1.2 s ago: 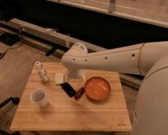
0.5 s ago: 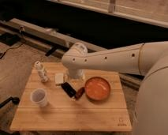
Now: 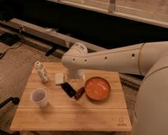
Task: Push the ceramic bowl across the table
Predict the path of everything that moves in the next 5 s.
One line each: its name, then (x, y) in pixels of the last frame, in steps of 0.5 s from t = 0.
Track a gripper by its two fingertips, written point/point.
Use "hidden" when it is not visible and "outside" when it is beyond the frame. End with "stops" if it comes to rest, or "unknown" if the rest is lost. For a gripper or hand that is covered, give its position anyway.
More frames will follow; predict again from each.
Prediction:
orange ceramic bowl: (97, 89) (97, 89) (97, 89) (97, 89) (97, 89) (97, 89) (97, 89) (97, 89) (98, 88) (98, 87) (100, 85)
robot's right gripper: (68, 82)/(84, 82) (68, 82)/(84, 82) (68, 82)/(84, 82) (68, 82)/(84, 82) (78, 82)/(93, 84) (88, 84)/(103, 88) (91, 85)/(104, 89) (91, 85)/(104, 88) (92, 82)/(105, 86) (93, 80)/(106, 84) (95, 79)/(107, 82)

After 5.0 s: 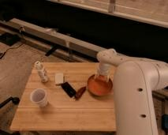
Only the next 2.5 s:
orange ceramic bowl: (100, 85) (101, 82) (102, 80) (102, 78) stops
robot's right gripper: (95, 79)/(107, 82) (96, 77)/(108, 80) (97, 75)/(109, 78) (97, 73)/(109, 76) (95, 72)/(107, 74) (94, 72)/(106, 74)

